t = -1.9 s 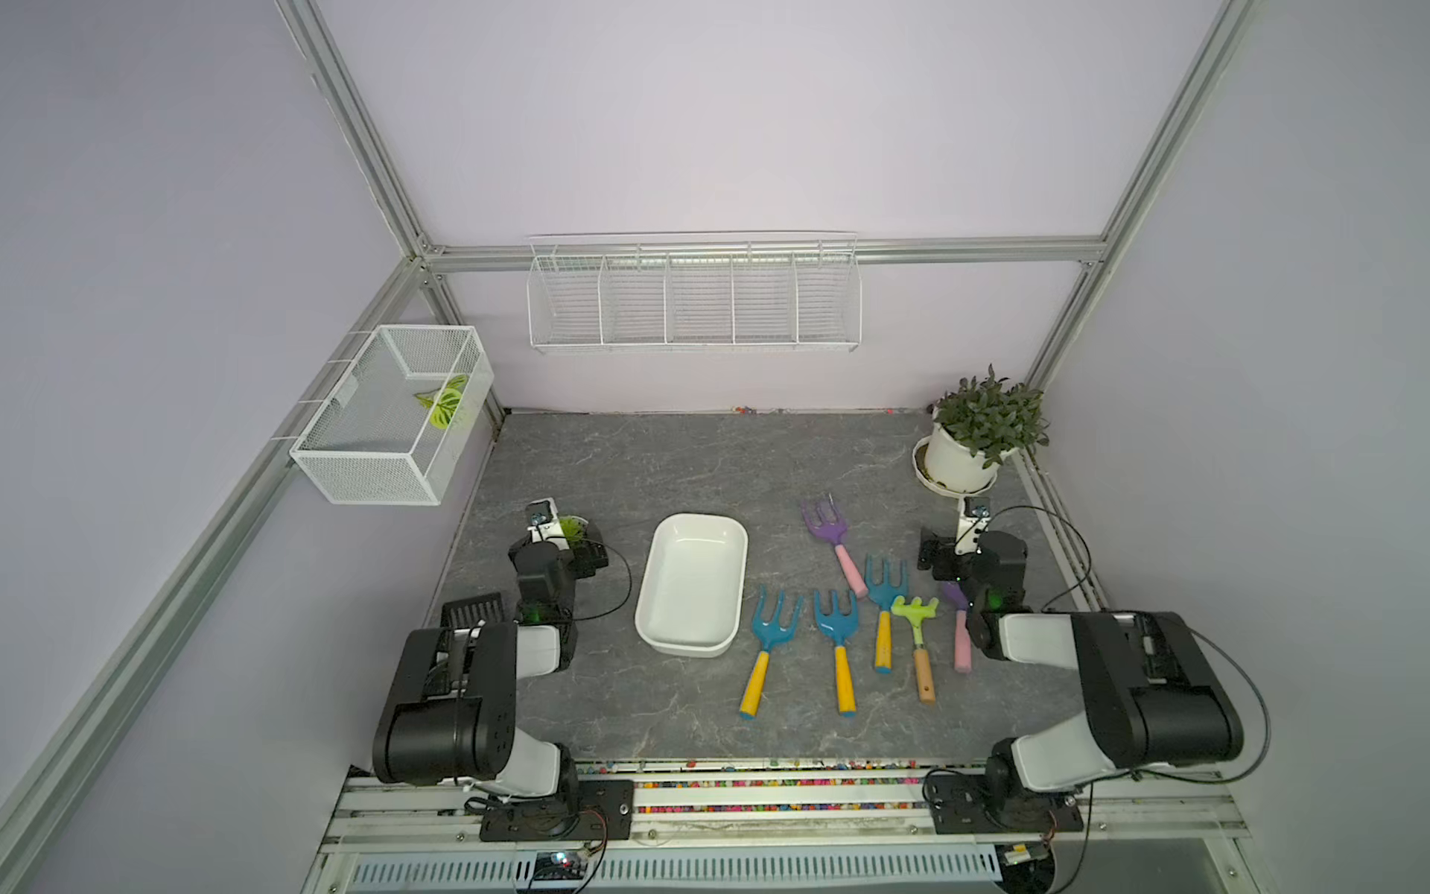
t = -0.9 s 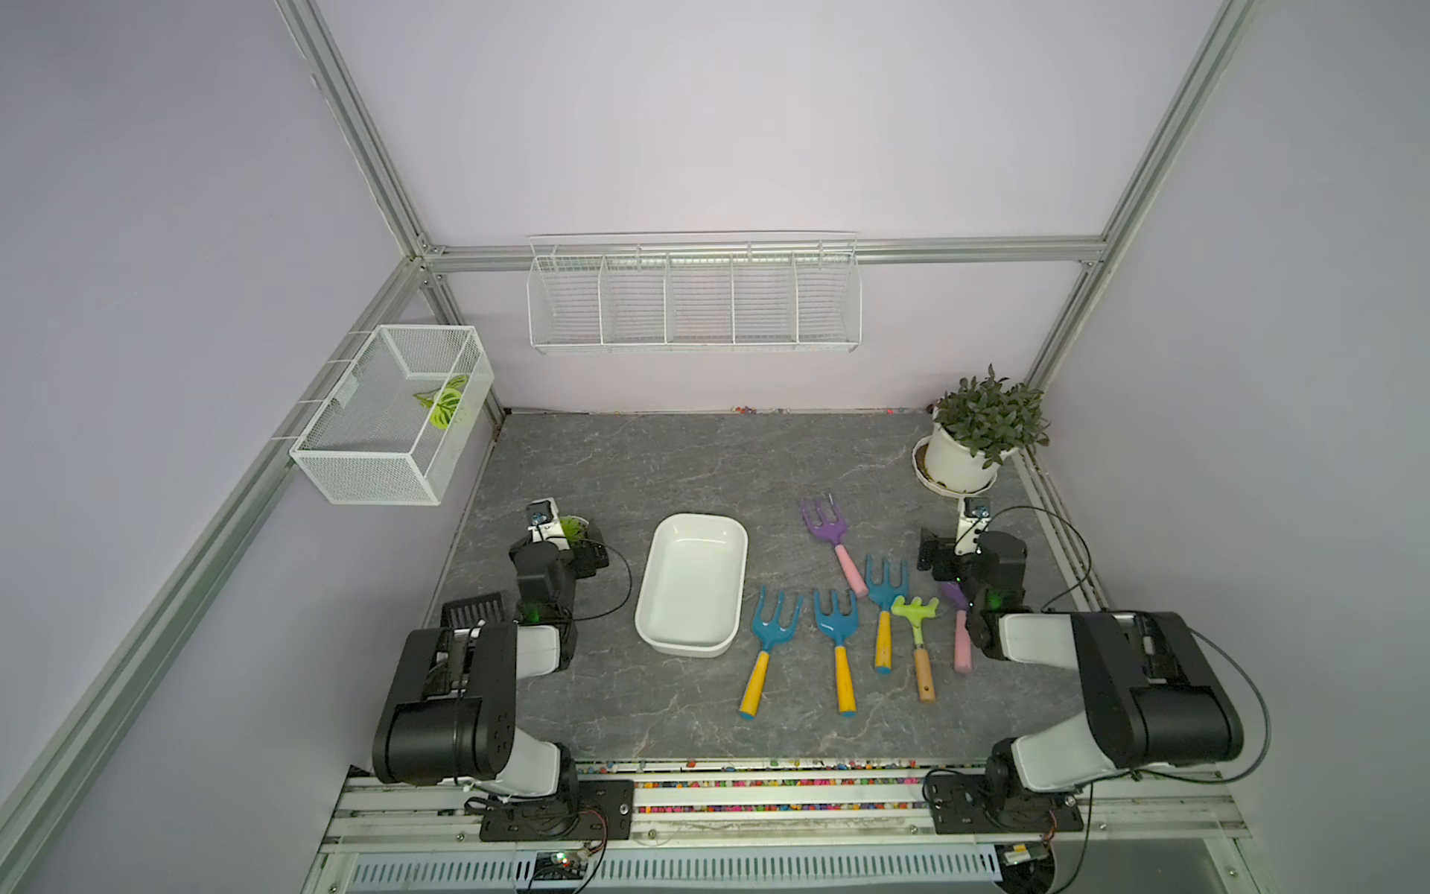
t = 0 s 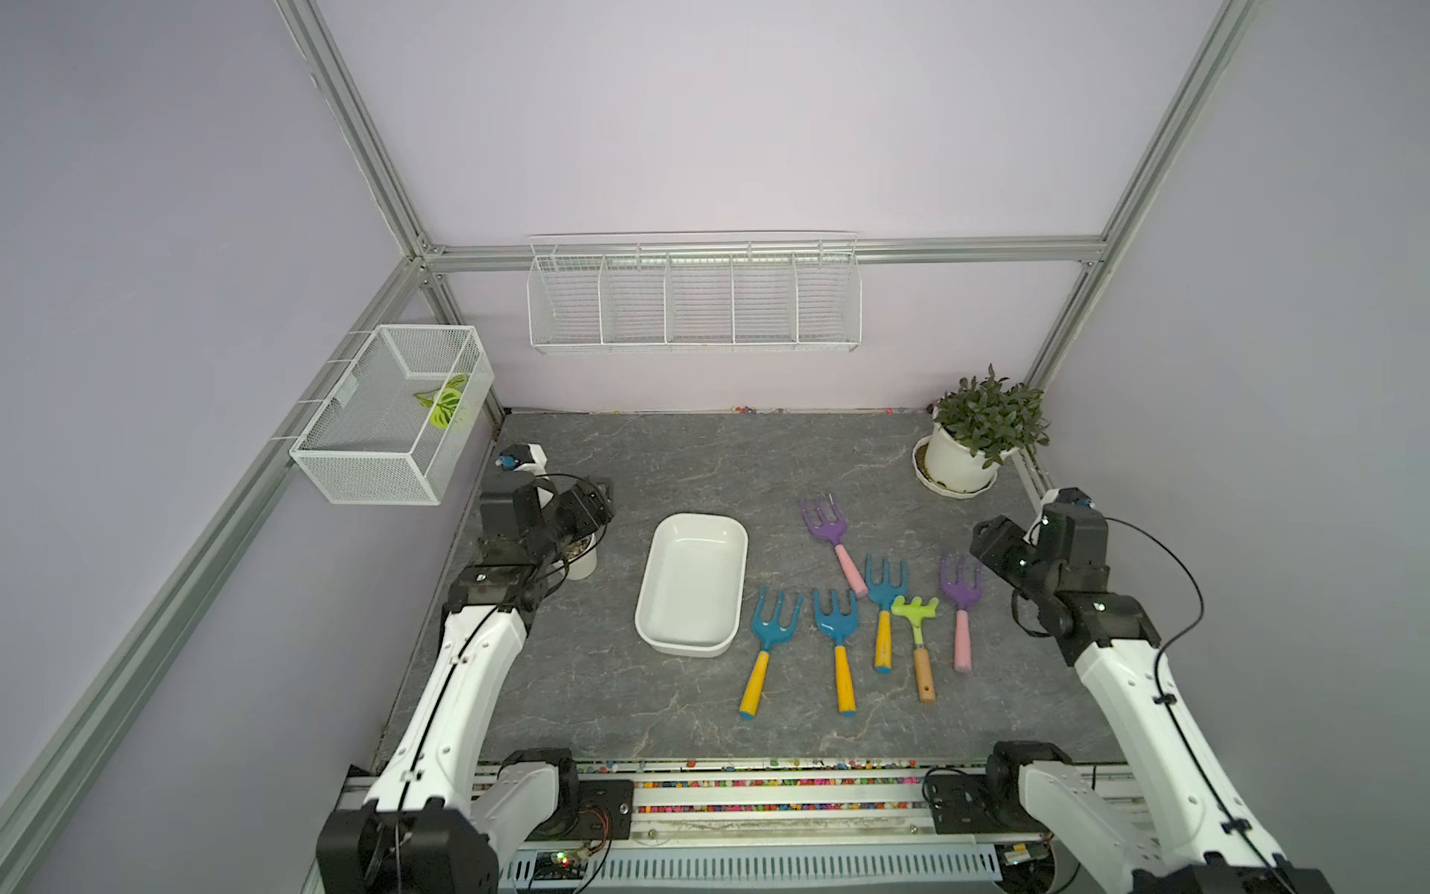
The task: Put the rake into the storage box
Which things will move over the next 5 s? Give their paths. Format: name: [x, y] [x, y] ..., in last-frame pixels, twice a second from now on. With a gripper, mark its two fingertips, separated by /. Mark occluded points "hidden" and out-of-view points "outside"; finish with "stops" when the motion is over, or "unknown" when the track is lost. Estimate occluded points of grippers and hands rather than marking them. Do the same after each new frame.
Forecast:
purple rake with pink handle: [833, 541] [833, 541] [833, 541] [833, 541] [833, 541] [833, 541] [833, 541] [833, 525] [766, 535] [709, 557] [688, 572]
left gripper: [614, 492]/[608, 481] [667, 521]/[669, 508] [683, 536]/[689, 520] [687, 527]/[694, 511] [678, 516]/[684, 502] [675, 527]/[682, 514] [659, 577]/[661, 561] [652, 603]/[655, 590] [649, 586]/[650, 571] [636, 575]/[633, 558] [629, 573]/[624, 555]
right gripper: [972, 548]/[976, 530] [886, 535]/[891, 519] [857, 538]/[869, 534] [841, 552]/[863, 551] [831, 553]/[858, 551] [829, 552]/[854, 550] [831, 550]/[847, 548] [829, 534]/[845, 532] [757, 541]/[774, 542] [696, 561]/[714, 564] [674, 574]/[694, 578]

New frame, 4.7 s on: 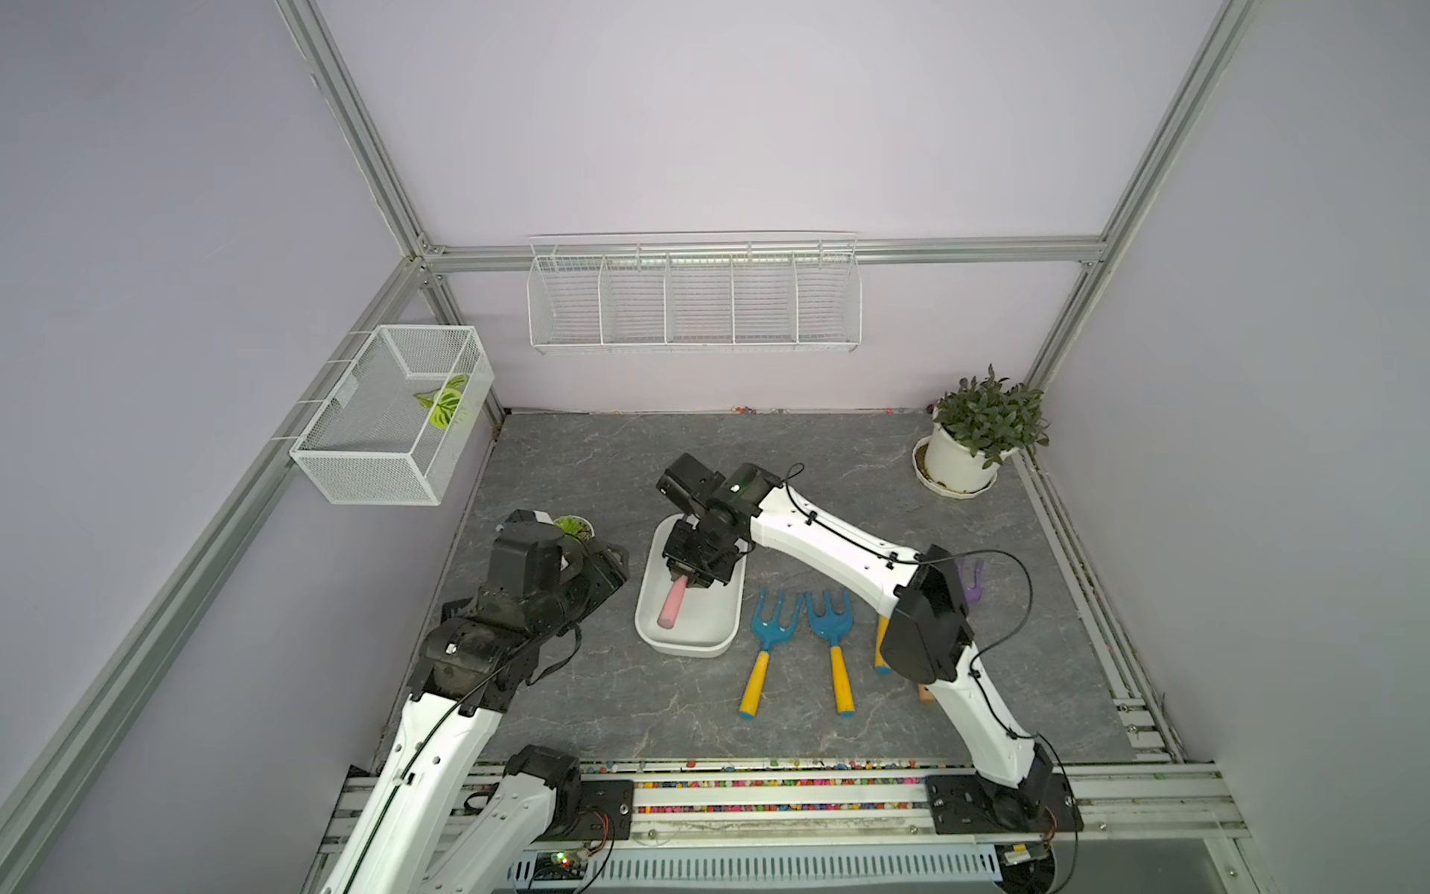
left gripper: [628, 572]/[623, 554] [629, 573]/[625, 555] [631, 574]/[626, 556] [632, 574]/[628, 557] [632, 574]/[628, 557] [668, 594]/[667, 576] [729, 676]/[736, 660] [765, 697]/[785, 695] [768, 696]/[793, 700] stops
right gripper: [675, 572]/[693, 577] [674, 575]/[695, 580] [673, 578]/[697, 583] [673, 581]/[699, 586] [678, 549]/[707, 554] [763, 548]/[785, 553] [848, 594]/[863, 601] [877, 609]/[889, 618] [882, 609]/[893, 618] stops

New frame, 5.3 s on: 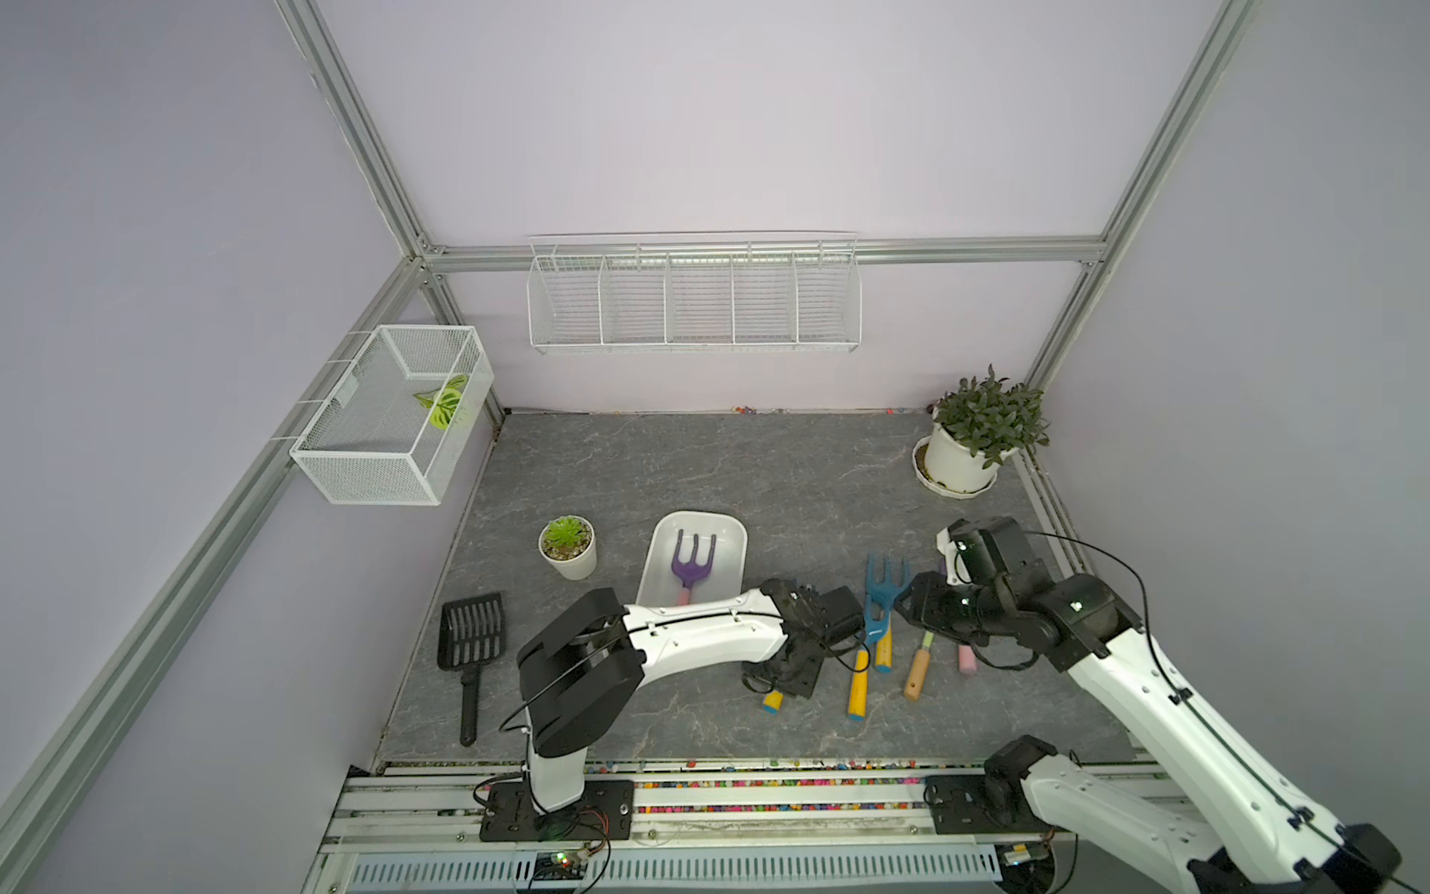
blue rake with yellow handle: [798, 639] [795, 582] [728, 573] [711, 573] [716, 577] [713, 582] stops
left gripper: [780, 679]/[800, 686] [780, 627]/[798, 633] [711, 621]/[731, 625] [696, 612]/[716, 615] [700, 611]/[720, 613] [694, 616]/[717, 618] [689, 611]/[721, 614] [670, 590]/[700, 593] [666, 615]/[673, 599] stops
right gripper: [894, 603]/[905, 612] [902, 600]/[913, 609] [888, 593]/[899, 602] [881, 589]/[892, 598] [883, 590]/[894, 599] [885, 592]/[896, 601] [885, 592]/[896, 601] [876, 619]/[891, 628] [858, 670]/[880, 677] [845, 681]/[872, 686] [847, 680]/[865, 682]

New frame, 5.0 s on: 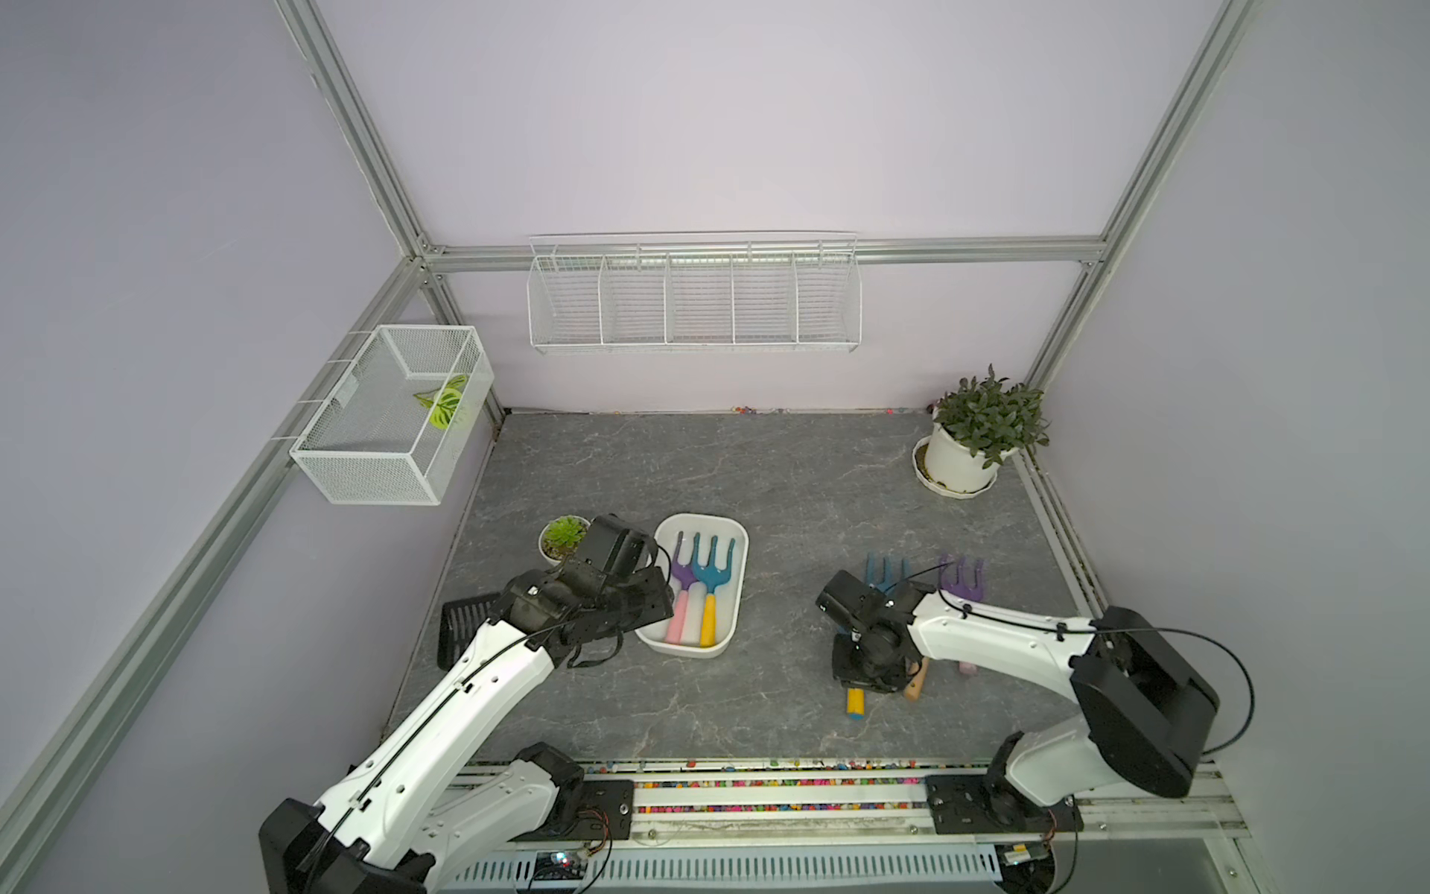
blue rake with yellow handle: [858, 650] [849, 617] [784, 567] [708, 555] [687, 562] [684, 567] [682, 568] [680, 575] stops
left gripper: [666, 617]/[673, 601] [666, 617]/[673, 601] [650, 603]/[653, 587] [635, 597]/[635, 582] [631, 598]/[631, 583] [630, 599]/[630, 583] [630, 599]/[630, 583] [630, 599]/[630, 583] [633, 597]/[633, 581] [638, 594]/[638, 578] [654, 588]/[660, 570]
right gripper: [847, 679]/[865, 682] [839, 653]/[857, 656] [779, 602]/[797, 604] [705, 583]/[721, 583] [681, 589]/[699, 589] [675, 592]/[693, 594] [669, 589]/[687, 591] [665, 588]/[690, 592] [678, 568]/[707, 573] [767, 545]/[787, 554] [839, 581]/[857, 590]

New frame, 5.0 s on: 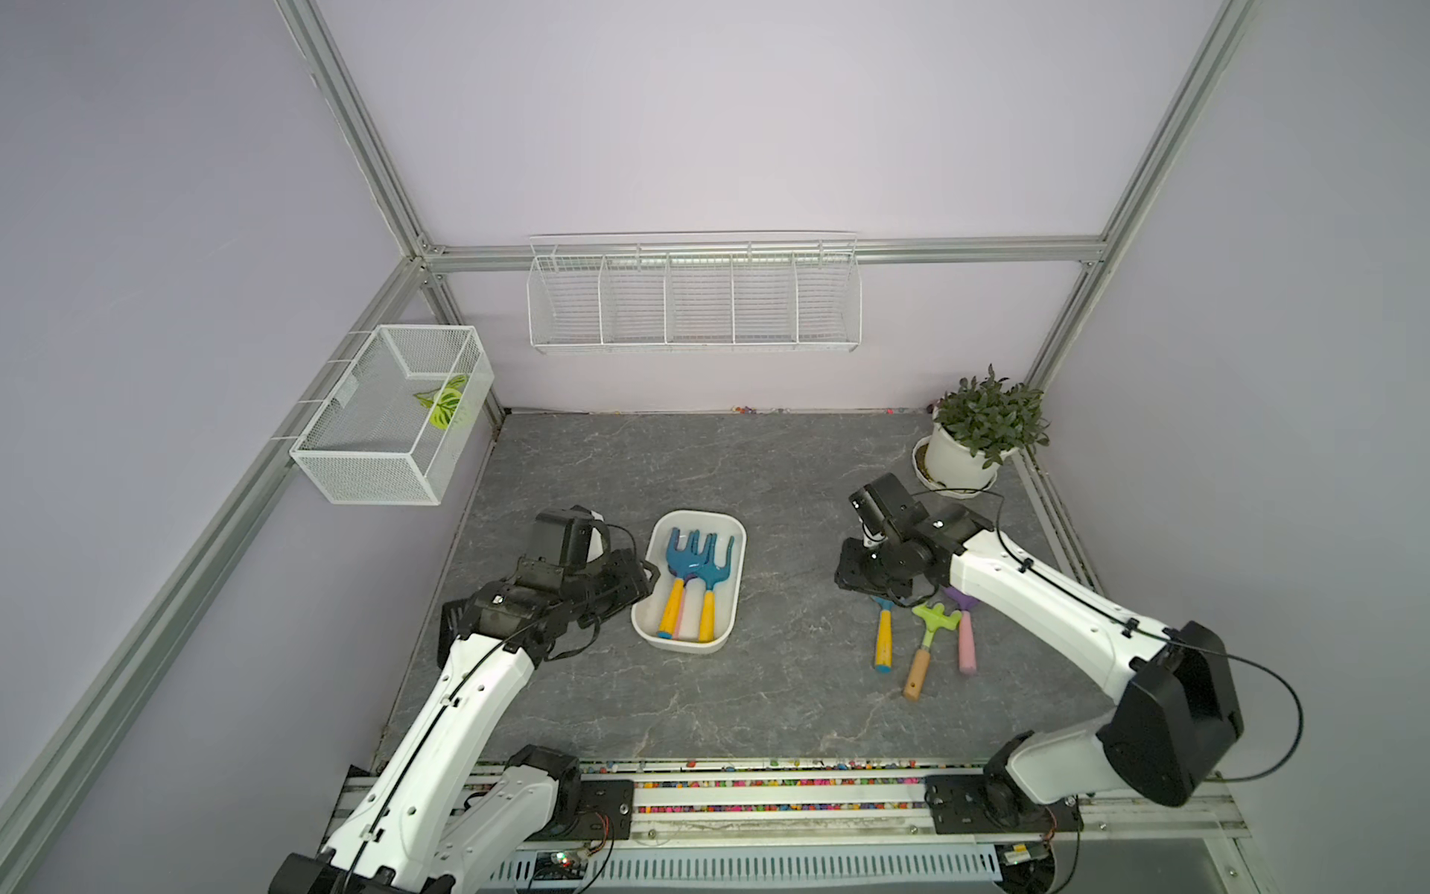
blue rake with yellow handle: [885, 612] [885, 612] [885, 612] [884, 610] [863, 586] [795, 544] [739, 552] [713, 560] [707, 566] [710, 573] [711, 579]
left gripper: [652, 588]/[659, 570] [671, 592]/[678, 575] [684, 595]/[690, 579] [683, 592]/[689, 577] [673, 588]/[679, 572] [654, 584]/[660, 566] [648, 588]/[651, 570] stops
right gripper: [838, 579]/[856, 588] [861, 611]/[883, 619] [874, 635]/[899, 640] [873, 635]/[895, 638] [855, 615]/[873, 617] [789, 580]/[806, 582] [734, 582]/[751, 584] [705, 586]/[721, 588] [693, 591]/[709, 593] [696, 595]/[712, 598] [697, 597]/[719, 603]

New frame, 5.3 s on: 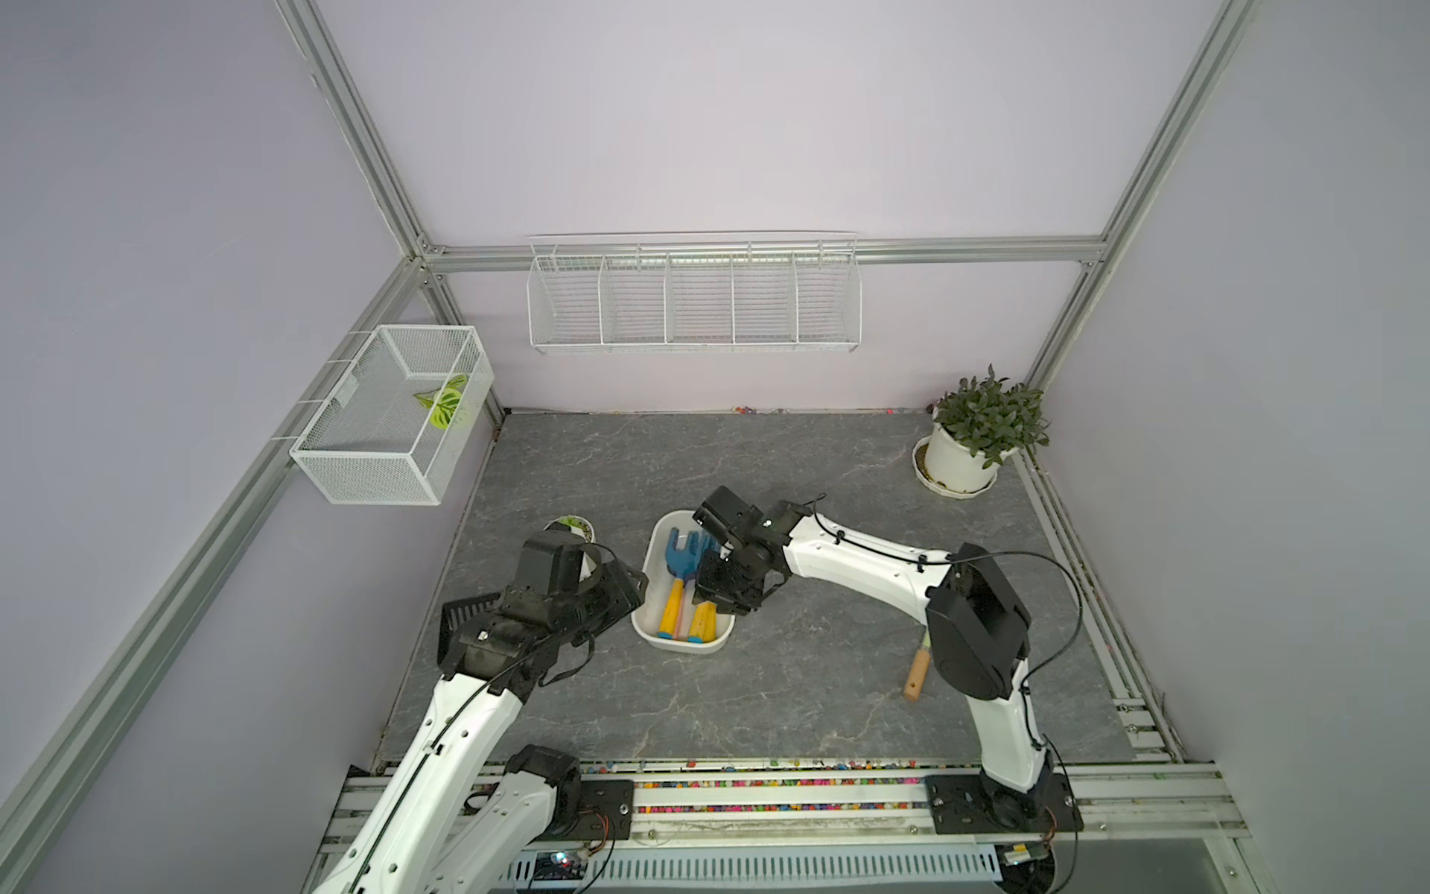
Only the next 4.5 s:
left gripper: [643, 592]/[646, 574] [645, 592]/[648, 574] [654, 586]/[658, 568] [691, 583]/[696, 566] [744, 586]/[751, 570] [813, 611]/[827, 599] [868, 631]/[885, 620] [896, 654]/[916, 645] [909, 668]/[933, 672] [906, 679]/[929, 690]
right gripper: [697, 597]/[724, 606] [719, 568]/[741, 577] [815, 555]/[831, 564] [891, 586]/[905, 596] [927, 633]/[943, 644] [945, 630]/[957, 641] [989, 619]/[1000, 630] [1017, 617]/[1026, 624] [1035, 608]/[1044, 607] [1032, 606]/[1041, 603]

